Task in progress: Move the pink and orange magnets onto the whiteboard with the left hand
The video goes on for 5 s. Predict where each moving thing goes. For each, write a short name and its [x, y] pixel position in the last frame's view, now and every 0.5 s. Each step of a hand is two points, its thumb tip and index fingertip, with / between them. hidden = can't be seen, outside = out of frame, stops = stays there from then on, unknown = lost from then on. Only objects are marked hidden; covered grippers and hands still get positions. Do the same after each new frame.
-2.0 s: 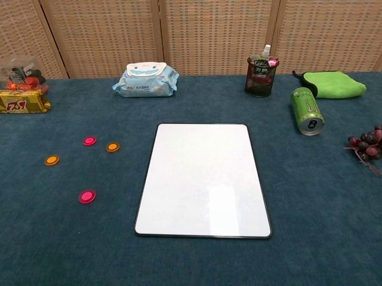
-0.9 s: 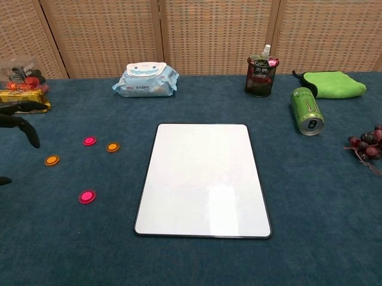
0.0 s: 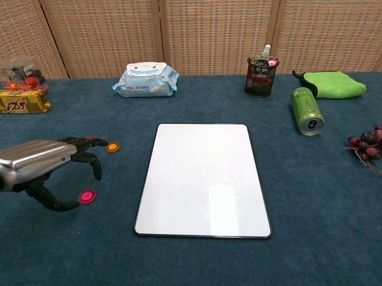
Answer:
pink round magnet: [87, 197] [87, 197] [86, 198] [97, 181] [129, 171] [157, 193] [160, 210] stops
silver and black robot hand: [78, 204]/[99, 179] [80, 208]/[99, 183] [82, 208]/[93, 190] [93, 190]/[103, 174] [126, 179]/[135, 164] [152, 201]/[167, 181] [148, 204]/[173, 171] [132, 174]/[157, 139] [114, 158]/[131, 134] [111, 155]/[122, 137] [112, 153]/[119, 140]

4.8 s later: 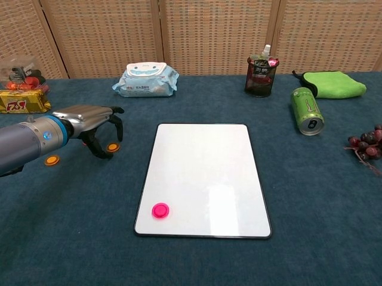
orange round magnet: [113, 147] [114, 143] [135, 151] [176, 172] [193, 196] [193, 209] stops
silver and black robot hand: [112, 155]/[120, 141] [112, 151]/[118, 138] [132, 158]/[140, 146] [171, 180]/[182, 167] [188, 204]/[200, 189] [185, 208]/[208, 176] [126, 177]/[147, 147] [47, 157]/[62, 141] [33, 165]/[47, 149] [43, 167]/[53, 154] [47, 167]/[55, 154]

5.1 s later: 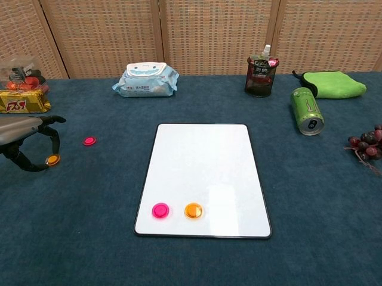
orange round magnet: [53, 160] [117, 147] [189, 182] [197, 186] [194, 188] stops
silver and black robot hand: [48, 166]/[56, 154] [112, 154]/[120, 141] [183, 189]/[191, 176] [192, 194]/[199, 180] [188, 192]/[203, 169] [156, 161]/[173, 131] [93, 136]/[107, 112] [79, 142]/[90, 124] [82, 147]/[92, 132] [85, 150]/[90, 139] [86, 147]/[91, 136]

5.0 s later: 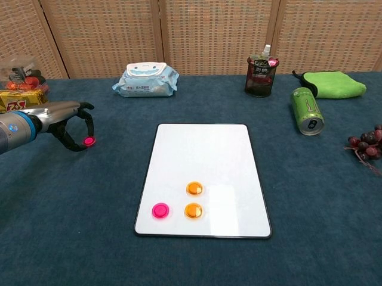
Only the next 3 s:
pink round magnet: [89, 141] [114, 138] [145, 169] [152, 177] [158, 182] [163, 185] [163, 185]
silver and black robot hand: [86, 147]/[91, 136] [110, 145]/[117, 133] [141, 175]/[149, 163] [148, 184]/[156, 171] [153, 189]/[162, 176] [159, 190]/[172, 170] [161, 185]/[182, 151]

